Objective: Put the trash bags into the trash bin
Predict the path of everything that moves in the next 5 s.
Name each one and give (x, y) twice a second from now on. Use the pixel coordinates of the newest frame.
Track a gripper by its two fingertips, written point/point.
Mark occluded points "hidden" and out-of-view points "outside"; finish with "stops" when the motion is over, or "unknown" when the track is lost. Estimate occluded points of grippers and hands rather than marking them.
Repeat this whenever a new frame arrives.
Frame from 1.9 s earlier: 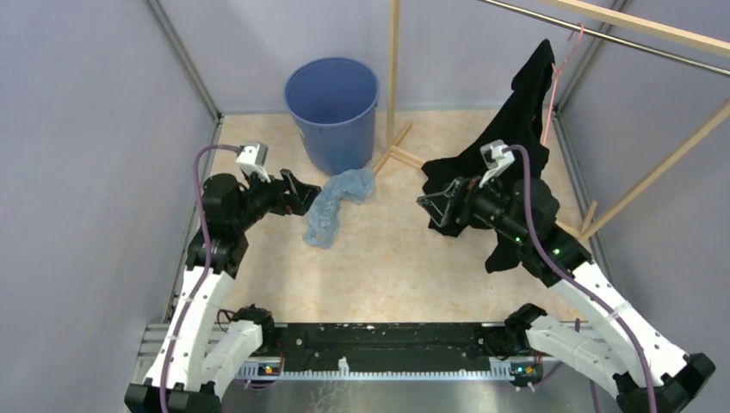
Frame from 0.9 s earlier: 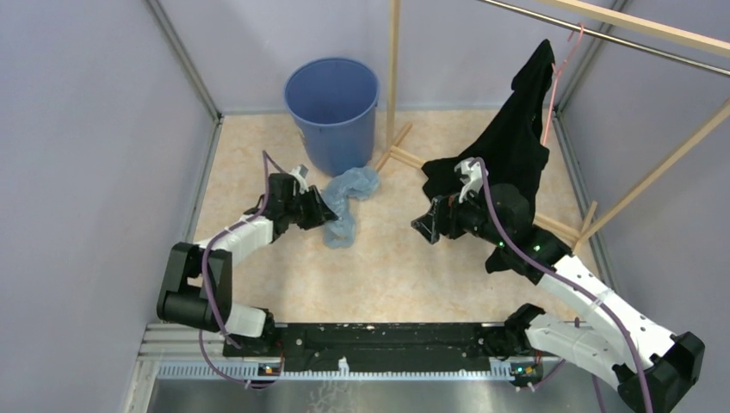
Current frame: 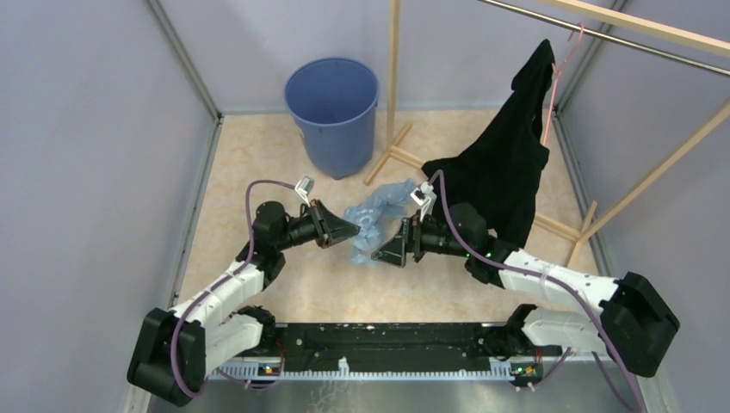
light blue plastic trash bag: (376, 217) (381, 231) (395, 224) (411, 216) (417, 218) (414, 228) (392, 238) (385, 233) (376, 235) (368, 234) (367, 234)
robot's left gripper: (361, 228)/(361, 228) (353, 222)/(355, 220) (338, 215)/(354, 221) (385, 235)/(407, 261) (387, 232)/(402, 261) (399, 235)/(399, 236) (370, 211)/(370, 211) (372, 215)/(372, 215) (369, 219)/(369, 219) (366, 217)/(366, 217) (361, 215)/(369, 211)
robot's right gripper: (372, 254)/(384, 246) (368, 249)/(368, 249) (396, 236)/(396, 236) (401, 221)/(401, 221) (400, 226)/(400, 226) (403, 229)/(407, 229) (411, 226)/(440, 215) (375, 258)/(393, 235) (347, 241)/(361, 215) (335, 243)/(354, 214) (354, 228)/(358, 224)

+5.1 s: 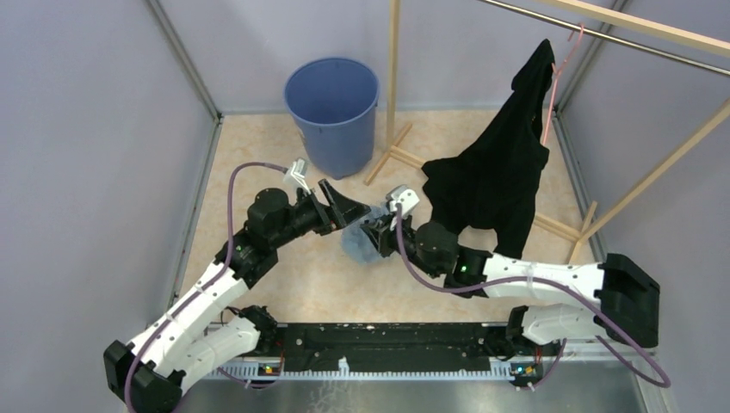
light blue plastic trash bag: (367, 234) (388, 214) (390, 214) (395, 214) (399, 215) (403, 229) (397, 236) (405, 217) (408, 202) (410, 222) (406, 229)
robot's left gripper: (352, 213)/(369, 207) (336, 227)/(357, 224) (362, 238)/(379, 234) (355, 222)/(358, 222) (342, 208)/(342, 208) (359, 228)/(365, 228) (353, 245)/(369, 245) (359, 256)/(372, 250) (377, 229)/(390, 224) (358, 214)/(379, 210) (340, 244)/(358, 243)
robot's right gripper: (362, 223)/(365, 221) (389, 189)/(389, 189) (388, 190)/(388, 190) (414, 192)/(414, 192) (449, 195)/(449, 195) (441, 216)/(441, 216) (431, 204)/(431, 204) (428, 176)/(428, 176) (425, 174)/(425, 174) (418, 191)/(418, 191) (417, 196)/(417, 196)

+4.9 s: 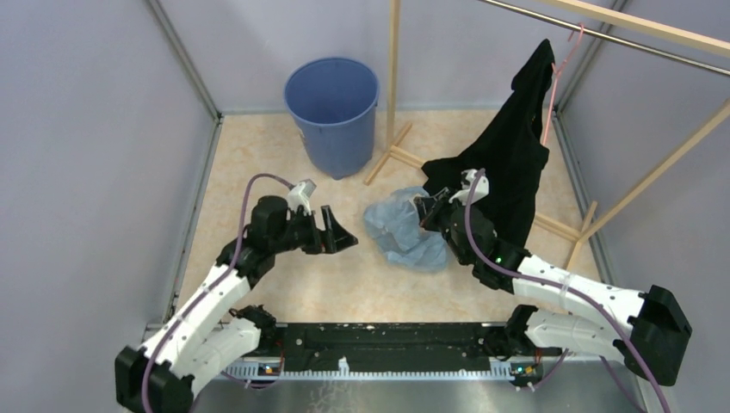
light blue plastic trash bag: (406, 229) (406, 228) (407, 229) (409, 230) (393, 234) (366, 192) (362, 176) (367, 106) (369, 218) (384, 83) (367, 123)
robot's left gripper: (336, 240)/(357, 240) (377, 279)/(395, 269) (393, 263)/(409, 251) (386, 255)/(395, 250) (359, 239)/(363, 237) (326, 164)/(327, 163) (319, 189)/(319, 189) (298, 92)/(298, 92) (321, 250)/(321, 250) (287, 151)/(287, 151) (305, 183)/(305, 183)
robot's right gripper: (417, 197)/(417, 197) (418, 195)/(418, 195) (423, 198)/(423, 198) (431, 202)/(431, 202) (431, 215)/(431, 215) (425, 179)/(425, 179) (422, 188)/(422, 188) (450, 118)/(450, 118) (425, 267)/(425, 267) (482, 145)/(482, 145) (423, 218)/(423, 218)

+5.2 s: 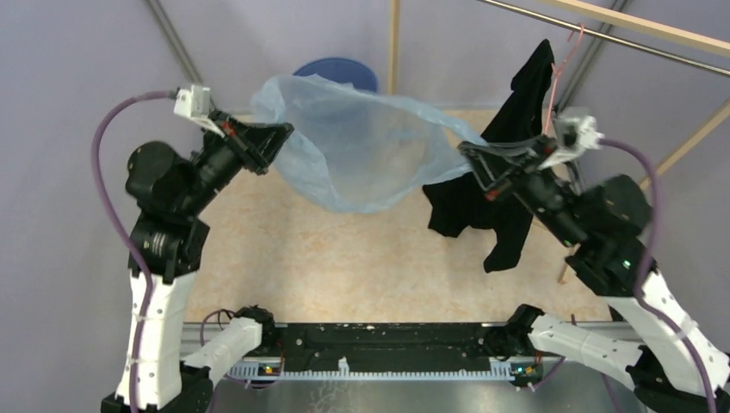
light blue plastic trash bag: (359, 144) (369, 207) (364, 205) (371, 223) (392, 245) (403, 248) (403, 250) (404, 252) (414, 249) (436, 246) (436, 249)
robot's left gripper: (291, 123)/(291, 123) (314, 236)/(314, 236) (330, 164)/(330, 164) (392, 198)/(392, 198) (393, 195)/(393, 195) (391, 195)/(391, 195) (391, 197)/(391, 197) (392, 198)/(392, 198) (348, 183)/(378, 185) (277, 139)/(307, 126) (297, 122)/(308, 109)
robot's right gripper: (458, 142)/(458, 142) (431, 257)/(431, 257) (414, 187)/(414, 187) (391, 214)/(392, 213) (390, 217)/(400, 204) (386, 223)/(405, 204) (383, 218)/(404, 207) (370, 223)/(399, 214) (427, 212)/(427, 212) (450, 212)/(450, 212) (451, 216)/(451, 216)

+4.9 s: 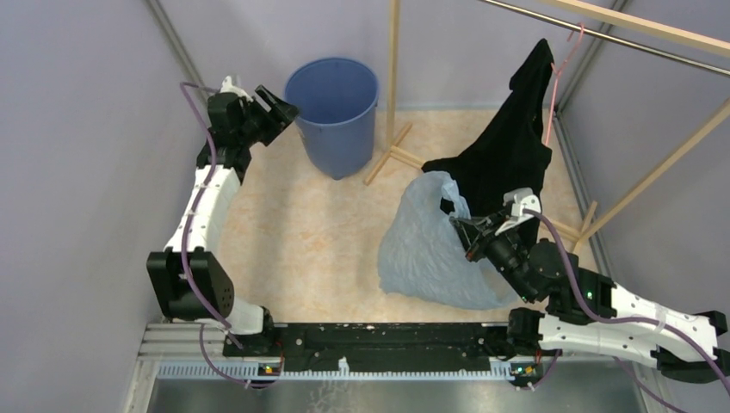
light blue plastic trash bag: (436, 249) (437, 249) (439, 248) (448, 235) (446, 202) (399, 172) (374, 169) (351, 166) (345, 161) (372, 184) (386, 185)
blue trash bin: (332, 115) (341, 113) (309, 146) (342, 199) (349, 206) (348, 197) (342, 190) (338, 186) (348, 195) (367, 231) (371, 237)
robot's left gripper: (285, 123)/(301, 108) (305, 116)/(306, 114) (272, 140)/(273, 140) (299, 174)/(299, 174) (309, 177)/(309, 177) (306, 162)/(306, 162) (303, 162)/(303, 162) (298, 160)/(298, 159) (298, 176)/(302, 173) (328, 206)/(334, 203) (324, 213)/(340, 204)
robot's right gripper: (451, 216)/(451, 216) (450, 217)/(450, 217) (455, 215)/(455, 215) (454, 198)/(454, 198) (492, 140)/(492, 140) (380, 123)/(380, 123) (401, 106)/(401, 106) (402, 113)/(402, 113) (383, 110)/(383, 110) (421, 104)/(421, 104) (441, 122)/(441, 122)

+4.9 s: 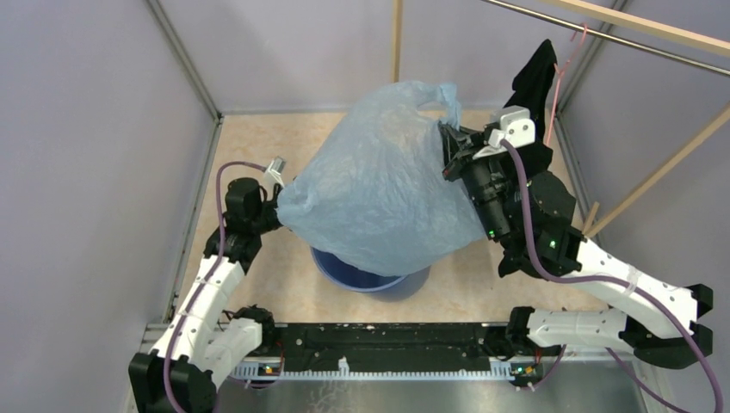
light blue plastic trash bag: (384, 185) (396, 184) (406, 184) (409, 185) (414, 193) (410, 203) (412, 203) (411, 205) (417, 216) (407, 218) (399, 210)
blue trash bin: (370, 237) (381, 237) (391, 237) stops
robot's left gripper: (326, 215)/(341, 206) (301, 184)/(324, 179) (291, 175)/(315, 196) (332, 202)/(335, 216) (403, 222)/(408, 230) (385, 223)/(401, 237) (345, 191)/(372, 207) (347, 154)/(381, 162) (390, 203)/(393, 207) (376, 201)/(388, 222) (351, 201)/(361, 233)
robot's right gripper: (443, 120)/(443, 120) (448, 125)/(448, 125) (460, 129)/(460, 129) (450, 135)/(450, 135) (446, 138)/(446, 138) (423, 164)/(423, 164) (434, 163)/(434, 163) (426, 169)/(426, 169) (421, 170)/(421, 170) (401, 179)/(401, 179) (404, 169)/(404, 169)

